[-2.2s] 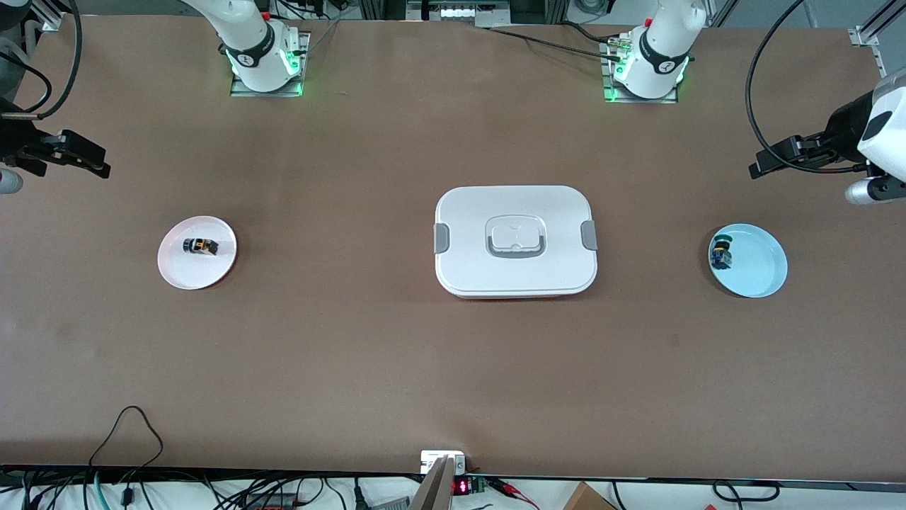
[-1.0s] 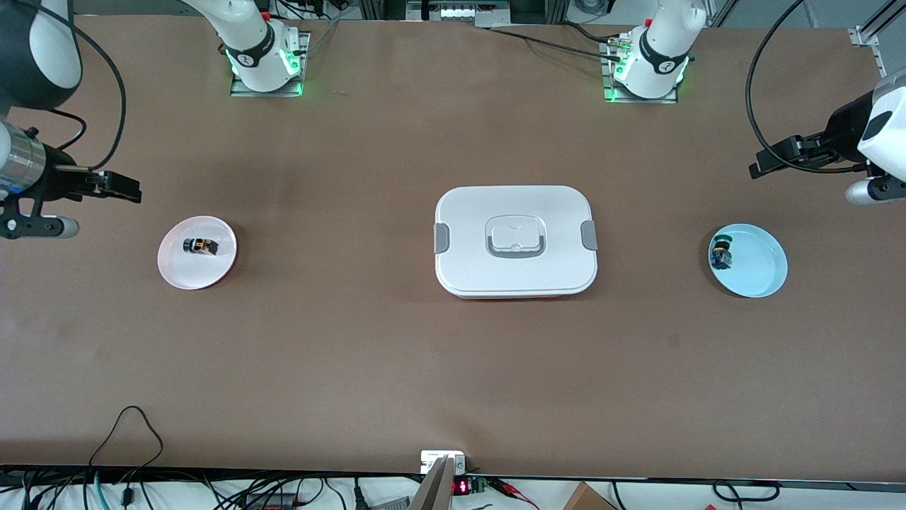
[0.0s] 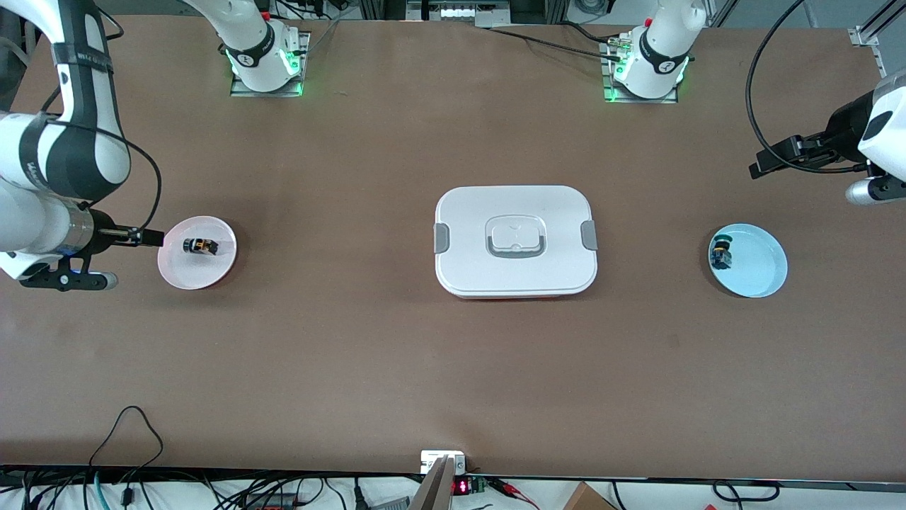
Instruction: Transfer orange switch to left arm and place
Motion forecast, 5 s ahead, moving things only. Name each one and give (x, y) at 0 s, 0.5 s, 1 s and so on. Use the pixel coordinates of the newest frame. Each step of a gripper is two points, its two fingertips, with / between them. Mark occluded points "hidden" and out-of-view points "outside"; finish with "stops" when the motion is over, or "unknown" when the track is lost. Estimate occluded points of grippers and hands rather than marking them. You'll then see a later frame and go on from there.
orange and black switch: (200, 246) (200, 246) (200, 246) (200, 246) (200, 246) (200, 246) (202, 246) (201, 245) (200, 245) (191, 246) (180, 246)
robot's right gripper: (111, 237)/(158, 240) (138, 246)/(181, 249) (158, 246)/(198, 248) (169, 246)/(208, 247) (175, 246)/(213, 246) (176, 245)/(213, 245) (178, 244)/(215, 244) (182, 243)/(218, 244) (186, 245)/(213, 245) (182, 248)/(210, 247) (161, 252)/(193, 249)

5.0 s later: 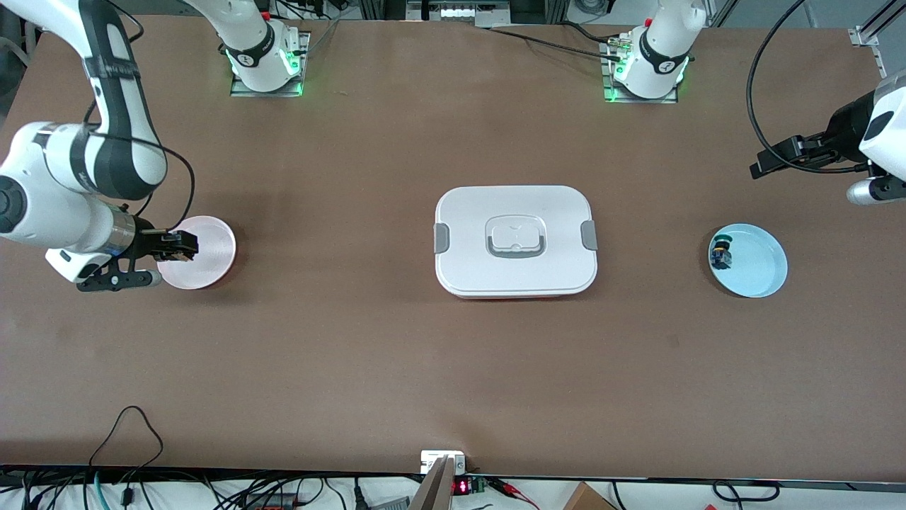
orange and black switch: (180, 246) (196, 237) (238, 226) (299, 214) (374, 199) (429, 200) (465, 195) (494, 187) (522, 178) (533, 176) (536, 177)
robot's left gripper: (754, 173)/(804, 166) (754, 173)/(804, 166) (754, 173)/(804, 166) (754, 174)/(805, 167) (774, 176)/(826, 167) (764, 156)/(820, 148) (752, 123)/(779, 123) (727, 165)/(713, 164) (603, 197)/(603, 199) (547, 187)/(549, 196) (540, 184)/(544, 194)
robot's right gripper: (161, 252)/(193, 249) (164, 253)/(200, 241) (231, 240)/(263, 214) (294, 238)/(316, 200) (377, 224)/(393, 180) (428, 232)/(436, 188) (500, 211)/(507, 164) (542, 195)/(546, 148) (540, 199)/(544, 152) (545, 202)/(550, 156) (546, 203)/(552, 158)

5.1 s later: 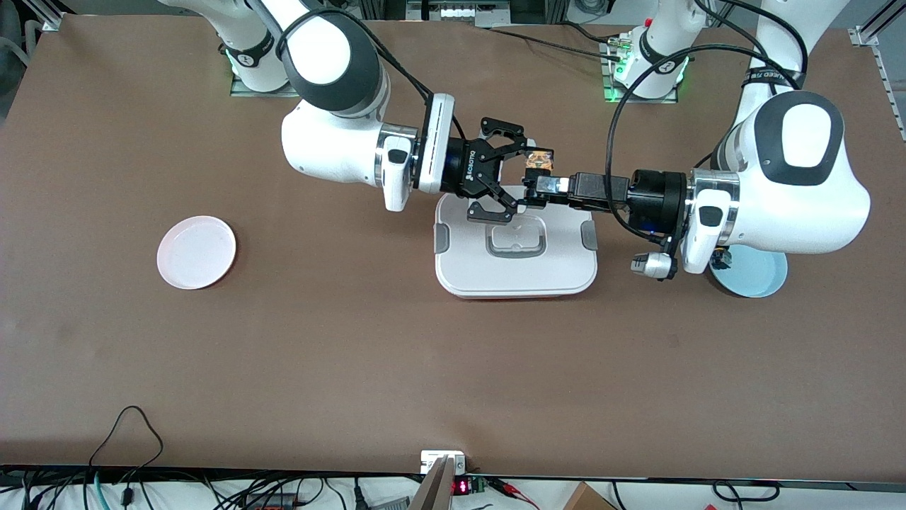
orange and black switch: (537, 177) (537, 178) (538, 178) (542, 178) (586, 191) (683, 192) (771, 191) (773, 216) (766, 238) (761, 258) (765, 260)
robot's left gripper: (539, 184)/(543, 194) (530, 178)/(535, 184) (531, 175)/(534, 180) (534, 174)/(537, 179) (563, 188)/(566, 192) (672, 189)/(683, 191) (774, 195)/(792, 196) (766, 217)/(782, 219) (761, 247)/(776, 249) (758, 263)/(772, 265) (757, 263)/(791, 269)
robot's right gripper: (546, 203)/(552, 158) (545, 205)/(551, 160) (547, 204)/(553, 159) (549, 204)/(558, 143) (525, 228)/(538, 167) (488, 242)/(501, 180) (414, 245)/(418, 185) (346, 245)/(346, 191) (326, 235)/(333, 193) (279, 226)/(302, 200) (193, 197)/(238, 188)

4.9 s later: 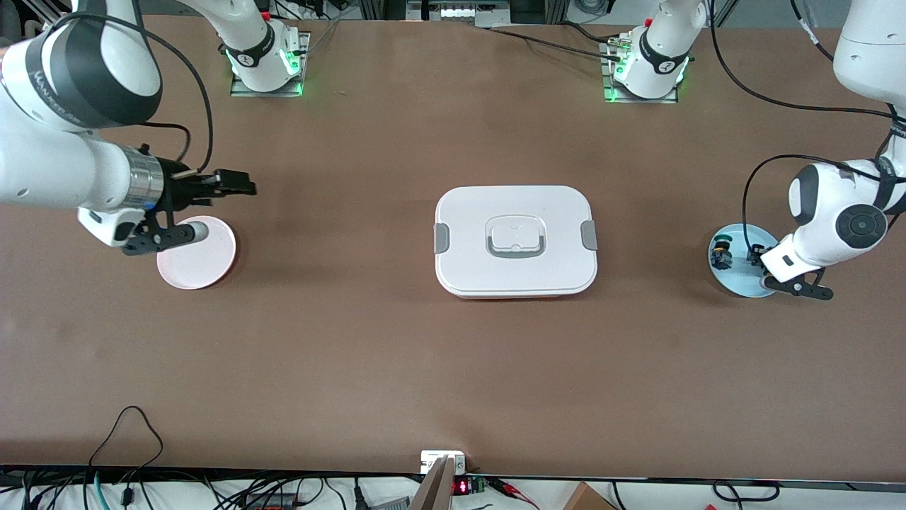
robot's left gripper: (755, 262)/(783, 268) (764, 262)/(810, 273) (786, 218)/(842, 230) (789, 199)/(849, 214) (776, 193)/(837, 211) (758, 167)/(815, 172) stops
robot's right gripper: (213, 202)/(254, 190) (113, 195)/(166, 194) (51, 195)/(103, 202) (53, 183)/(107, 187) (58, 173)/(112, 176) (64, 173)/(118, 176) (59, 174)/(114, 176) stops

